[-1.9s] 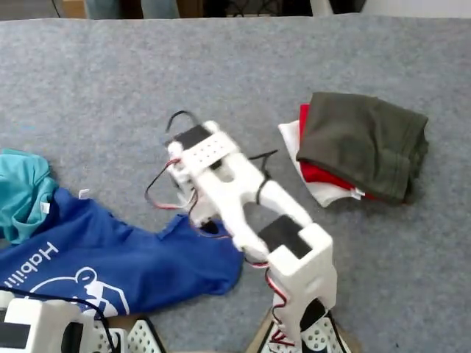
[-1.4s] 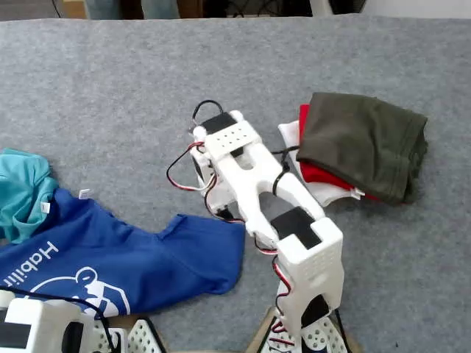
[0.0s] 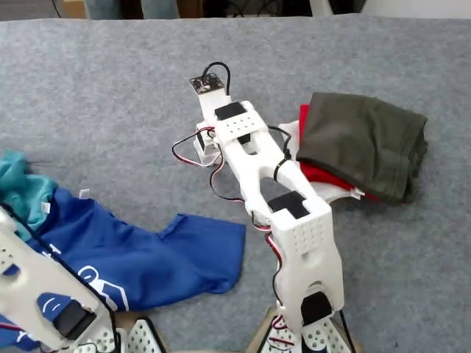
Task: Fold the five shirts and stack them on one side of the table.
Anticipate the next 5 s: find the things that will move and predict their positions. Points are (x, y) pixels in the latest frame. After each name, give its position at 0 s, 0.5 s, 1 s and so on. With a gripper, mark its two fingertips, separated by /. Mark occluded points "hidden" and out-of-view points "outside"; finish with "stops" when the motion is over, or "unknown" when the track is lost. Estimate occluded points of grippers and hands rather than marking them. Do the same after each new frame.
blue printed T-shirt: (103, 263) (103, 263) (103, 263) (103, 263) (103, 263) (92, 252) (81, 236) (77, 230) stops
teal shirt: (18, 197) (14, 204) (11, 212) (10, 213) (10, 213) hidden (10, 213) stops
left gripper: outside outside outside outside (85, 196)/(62, 200) (50, 170)/(42, 172) (25, 151)/(21, 153) (18, 156)/(14, 158) (16, 164)/(11, 166) (11, 166)/(6, 168) (9, 167)/(4, 169)
right gripper: (224, 165)/(233, 164) (224, 165)/(233, 164) (224, 165)/(233, 164) (224, 165)/(233, 164) (224, 165)/(233, 164) (224, 165)/(233, 164) (209, 166)/(222, 164) (181, 178)/(200, 178) (171, 187)/(189, 191) (178, 181)/(193, 186) (193, 175)/(209, 181)

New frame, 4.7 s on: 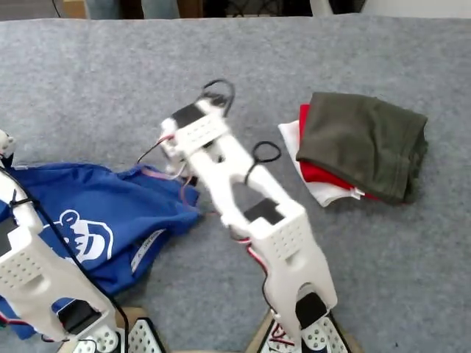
blue printed T-shirt: (76, 232) (76, 232) (76, 232) (80, 228) (87, 221) (120, 200) (138, 196) (136, 203) stops
left gripper: (9, 167)/(4, 169) (9, 167)/(4, 169) (9, 167)/(4, 169) (16, 159)/(12, 161) (28, 145)/(24, 147) (30, 88)/(20, 94) (45, 91)/(31, 97) (97, 108)/(80, 120) (130, 106)/(113, 120) (139, 111)/(126, 122) (139, 114)/(134, 119)
right gripper: (181, 178)/(195, 184) (182, 181)/(199, 188) (176, 190)/(187, 195) (186, 176)/(192, 179) (198, 152)/(204, 153) (223, 87)/(229, 86) (241, 92)/(247, 92) (251, 139)/(257, 138) (254, 151)/(260, 151) stops

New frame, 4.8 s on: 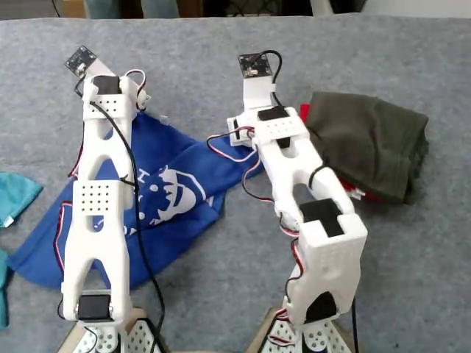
blue printed T-shirt: (135, 204) (135, 204) (133, 204) (144, 162) (169, 137) (183, 141) (181, 189) (178, 192) (176, 183) (173, 175) (172, 180)
left gripper: (140, 114)/(133, 119) (138, 115)/(135, 118) (126, 116)/(121, 119) (77, 74)/(71, 76) outside outside (12, 137)/(7, 141) (28, 140)/(23, 144) (49, 143)/(44, 147) (69, 147)/(64, 150) (62, 188)/(57, 191)
right gripper: (254, 153)/(260, 152) (254, 153)/(260, 152) (254, 153)/(260, 152) (255, 31)/(262, 28) (298, 12)/(311, 10) (303, 1)/(317, 0) (250, 3)/(260, 0) (241, 32)/(249, 29) (243, 68)/(250, 66) (244, 104)/(250, 102) (260, 164)/(266, 162)

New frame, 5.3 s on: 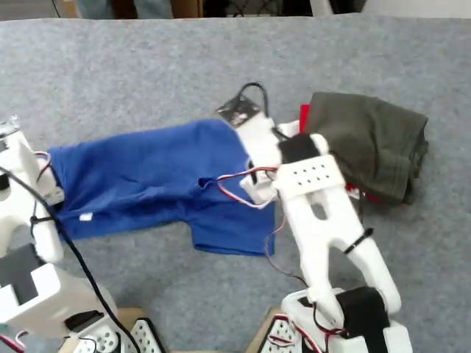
left gripper: (58, 208)/(54, 211) (70, 226)/(65, 228) (64, 227)/(57, 229) (52, 221)/(39, 225) (38, 209)/(21, 216) (47, 204)/(29, 209) (56, 200)/(37, 202) (64, 187)/(46, 190) (73, 171)/(55, 176) (76, 170)/(64, 174) (78, 172)/(71, 175)
right gripper: (268, 196)/(274, 194) (277, 214)/(283, 212) (270, 223)/(278, 219) (263, 218)/(277, 212) (251, 213)/(270, 205) (242, 228)/(260, 218) (233, 242)/(251, 231) (240, 247)/(258, 236) (252, 250)/(269, 239) (251, 206)/(268, 195) (247, 157)/(266, 146)

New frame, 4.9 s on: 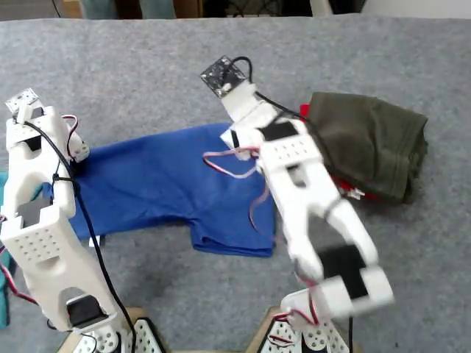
left gripper: (78, 172)/(71, 175) (74, 169)/(68, 172) (59, 157)/(54, 160) (56, 158)/(50, 161) (46, 155)/(36, 158) (37, 152)/(23, 156) (33, 159)/(17, 163) (40, 204)/(24, 207) (48, 217)/(34, 219) stops
right gripper: (247, 160)/(265, 149) (251, 141)/(268, 133) (254, 126)/(270, 121) (254, 141)/(269, 135) (252, 141)/(267, 132) (251, 141)/(265, 129) (250, 209)/(259, 192) (248, 257)/(254, 238) (240, 265)/(244, 246) (235, 255)/(238, 247) (232, 242)/(235, 237)

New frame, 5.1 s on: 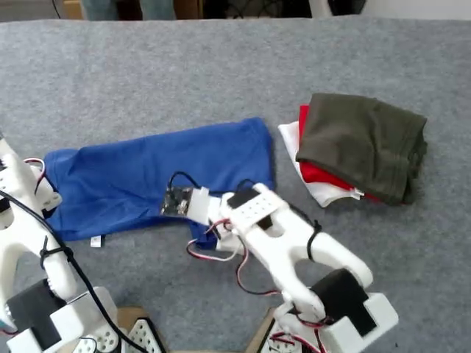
blue printed T-shirt: (168, 184) (165, 181) (159, 177) (158, 176) (157, 175) (157, 174) (157, 174) (157, 174) (157, 174) (151, 176) (144, 177)
left gripper: (48, 217)/(34, 219) (46, 218)/(32, 220) (46, 218)/(33, 220) (46, 218)/(33, 220) (49, 222)/(35, 223) (30, 227)/(19, 230) (9, 230)/(0, 237) (51, 209)/(28, 220) (68, 205)/(42, 214) (65, 200)/(44, 207) (59, 194)/(46, 198)
right gripper: (232, 240)/(234, 235) (228, 214)/(230, 209) (214, 180)/(217, 176) (212, 169)/(216, 165) (220, 154)/(224, 145) (209, 157)/(214, 145) (191, 169)/(199, 157) (201, 154)/(209, 142) (204, 149)/(214, 136) (227, 141)/(238, 127) (255, 132)/(267, 116)

